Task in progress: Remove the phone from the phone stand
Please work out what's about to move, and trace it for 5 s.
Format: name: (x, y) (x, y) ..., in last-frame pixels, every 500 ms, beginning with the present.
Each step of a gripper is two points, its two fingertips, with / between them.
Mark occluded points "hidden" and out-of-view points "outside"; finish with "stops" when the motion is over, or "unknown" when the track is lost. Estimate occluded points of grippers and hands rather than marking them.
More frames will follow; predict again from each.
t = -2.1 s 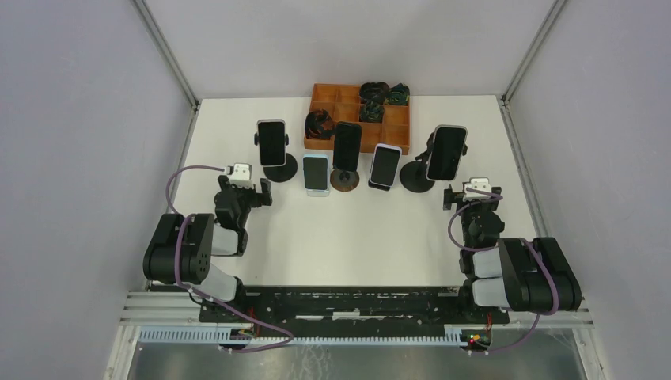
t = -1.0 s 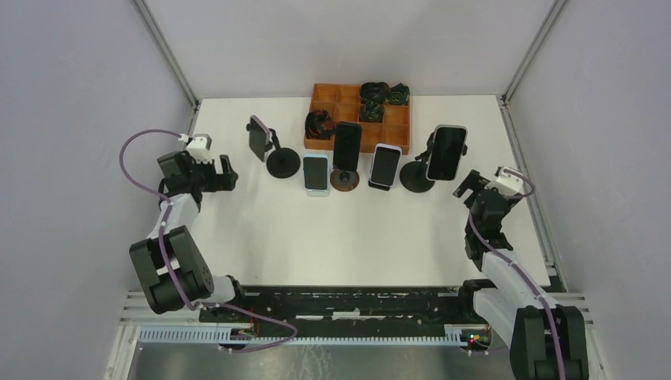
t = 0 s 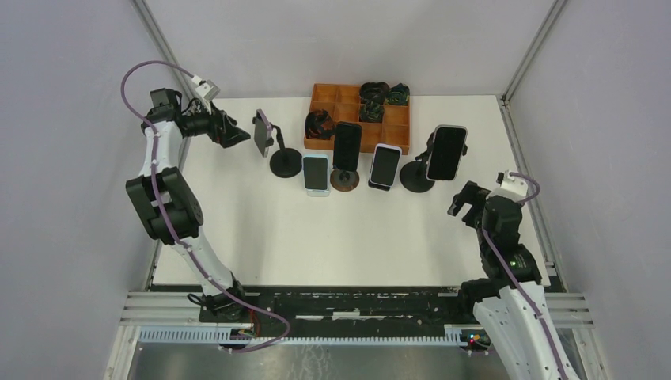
black phone with pale pink edge: (262, 133) (268, 131) (272, 136) (271, 136) (269, 136) (269, 137) (270, 143) (268, 166) (267, 185) (267, 195) (268, 196)
black round-base clamp stand: (280, 152) (285, 150) (285, 153) (285, 153) (284, 153) (284, 153) (280, 160) (270, 191) (259, 213) (258, 219) (265, 212)
robot's left gripper: (238, 123)/(250, 135) (257, 121)/(266, 135) (261, 141)/(268, 150) (244, 155)/(259, 167) (239, 166)/(255, 176) (238, 169)/(255, 179) (234, 175)/(250, 187) (226, 184)/(239, 198) (255, 187)/(264, 210) (267, 183)/(272, 207) (274, 195)/(275, 199)
robot's right gripper: (455, 196)/(486, 207) (440, 182)/(472, 185) (387, 160)/(416, 151) (281, 134)/(306, 115) (276, 131)/(295, 115) (272, 128)/(277, 125) (270, 136)/(272, 134) (272, 155)/(273, 154) (272, 172)/(271, 170) (272, 182)/(271, 180) (273, 183)/(273, 181)

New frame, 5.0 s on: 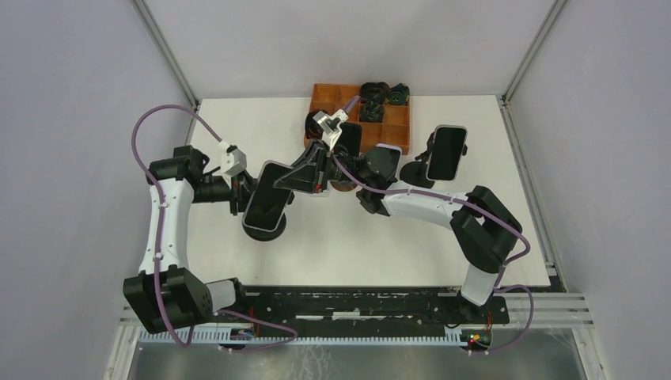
black phone with pale pink edge: (268, 196) (272, 202) (275, 209) (278, 211) (281, 211) (286, 208) (290, 207) (293, 208) (298, 211) (306, 217) (314, 223)
black round-base clamp stand: (265, 212) (270, 217) (274, 222) (276, 226) (277, 228) (279, 224) (279, 221) (279, 220) (275, 214) (265, 204) (255, 194)
robot's left gripper: (274, 195)/(275, 199) (277, 198)/(277, 203) (280, 206)/(280, 211) (281, 213)/(281, 218) (282, 215)/(282, 220) (285, 213)/(285, 219) (286, 213)/(285, 219) (287, 215)/(286, 220) (281, 224)/(281, 230) (274, 226)/(274, 231) (260, 181)/(262, 186)
robot's right gripper: (273, 183)/(273, 181) (278, 196)/(275, 187) (278, 197)/(277, 194) (281, 194)/(280, 192) (281, 194)/(281, 191) (287, 188)/(286, 186) (292, 189)/(291, 187) (294, 190)/(294, 188) (301, 166)/(300, 164) (333, 135)/(333, 131) (318, 196)/(319, 194)

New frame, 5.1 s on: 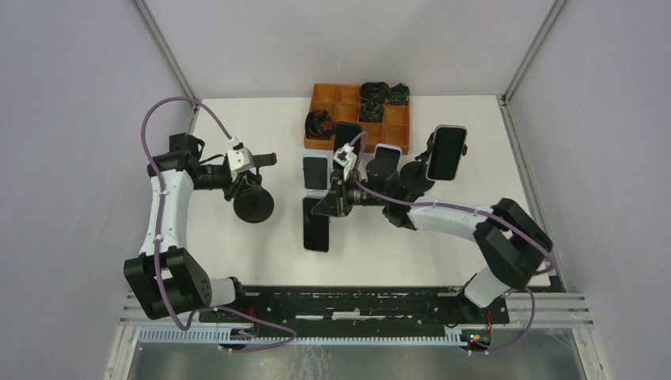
black phone with pale pink edge: (316, 224) (292, 240) (293, 243) stops
black round-base clamp stand: (254, 192) (254, 192) (257, 193) (261, 184) (267, 161) (274, 149) stops
robot's left gripper: (261, 181)/(262, 186) (261, 183)/(262, 188) (263, 183)/(264, 188) (265, 176)/(266, 180) (269, 150)/(270, 154) (280, 141)/(281, 145) (269, 133)/(277, 155) (247, 139)/(256, 160) (282, 178)/(287, 198) (300, 161)/(309, 178) (308, 162)/(312, 173)
robot's right gripper: (312, 210)/(314, 208) (288, 225)/(290, 224) (286, 227)/(300, 224) (295, 204)/(317, 194) (308, 198)/(331, 184) (321, 200)/(344, 187) (325, 198)/(349, 184) (330, 192)/(354, 178) (345, 185)/(367, 176) stops

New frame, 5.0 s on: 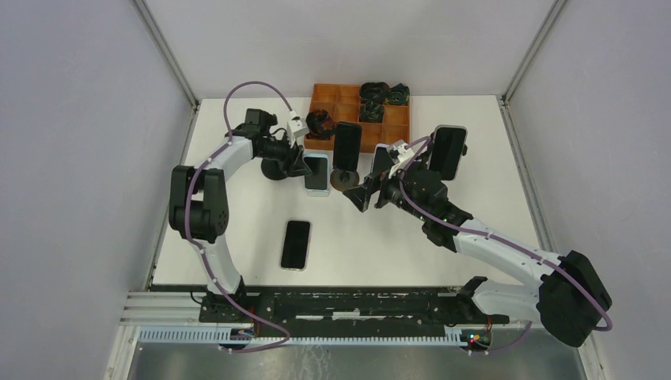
phone in light blue case: (316, 172) (314, 173) (307, 187) (304, 198) (306, 202) (308, 202) (309, 199) (307, 205) (314, 215) (323, 220) (307, 215)
small silver phone stand: (317, 183) (316, 184) (307, 199) (303, 209) (307, 213) (309, 214) (310, 212) (302, 219) (308, 231) (315, 237) (299, 233)
robot's left gripper: (308, 162)/(313, 173) (307, 173)/(308, 176) (300, 186)/(300, 189) (298, 192)/(298, 195) (300, 192)/(300, 196) (303, 201)/(302, 205) (304, 196)/(304, 200) (301, 200)/(301, 204) (305, 186)/(304, 213) (304, 191)/(300, 220) (306, 200)/(302, 227)
robot's right gripper: (344, 190)/(364, 178) (344, 193)/(361, 181) (337, 201)/(354, 189) (318, 206)/(333, 193) (307, 197)/(319, 183) (307, 204)/(315, 190) (313, 205)/(321, 191) (307, 205)/(308, 202) (311, 212)/(312, 209) (328, 222)/(328, 219) (309, 215)/(308, 211)

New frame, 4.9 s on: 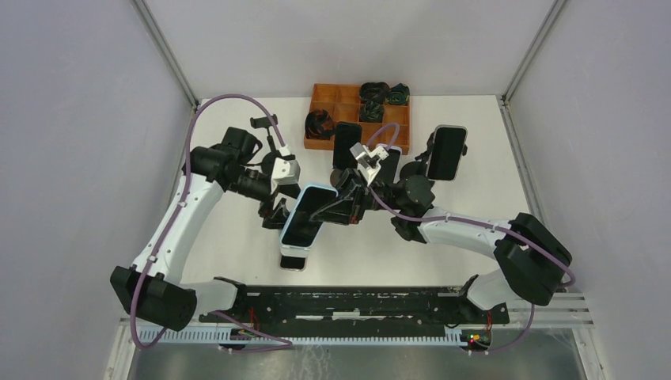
phone in light blue case: (307, 216) (304, 207) (302, 210) (303, 212) (307, 206) (329, 218) (337, 239) (334, 246) (337, 246) (327, 247) (318, 247)
robot's left gripper: (306, 200)/(302, 227) (303, 218)/(302, 220) (301, 221)/(301, 223) (302, 223)/(301, 225) (300, 222)/(299, 224) (294, 219)/(294, 221) (295, 212)/(294, 214) stops
robot's right gripper: (309, 215)/(308, 211) (305, 206)/(305, 203) (304, 207)/(303, 202) (303, 195)/(303, 191) (305, 185)/(305, 183) (334, 189)/(334, 187) (332, 234)/(334, 233) (325, 227)/(335, 225) (336, 226)/(359, 219) (327, 246)/(346, 238) (314, 243)/(331, 233)

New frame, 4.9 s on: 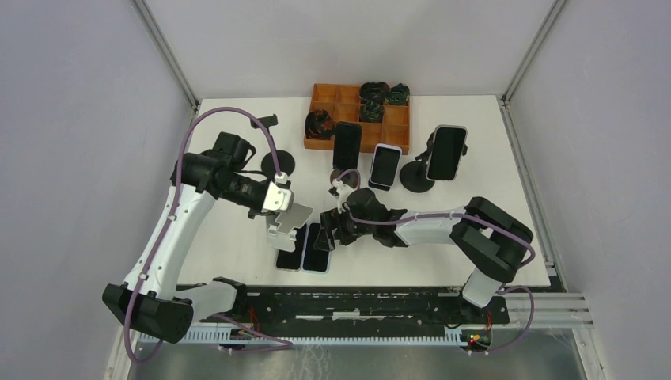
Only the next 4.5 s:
small silver phone stand: (289, 227) (290, 224) (290, 220) (291, 223) (298, 230) (308, 224) (306, 216) (304, 204) (303, 196) (301, 188)
robot's left gripper: (294, 212)/(294, 214) (296, 210)/(295, 212) (297, 206)/(296, 208) (297, 208)/(296, 210) (297, 188)/(291, 218) (297, 196)/(293, 218) (299, 208)/(299, 208) (303, 183)/(303, 183) (299, 167)/(300, 176) (297, 128)/(306, 155)
robot's right gripper: (315, 245)/(333, 236) (307, 223)/(311, 207) (296, 224)/(297, 216) (295, 221)/(295, 220) (307, 224)/(307, 224) (311, 221)/(311, 221) (306, 220)/(309, 214) (332, 203)/(347, 185) (353, 219)/(373, 201) (350, 183)/(376, 171)

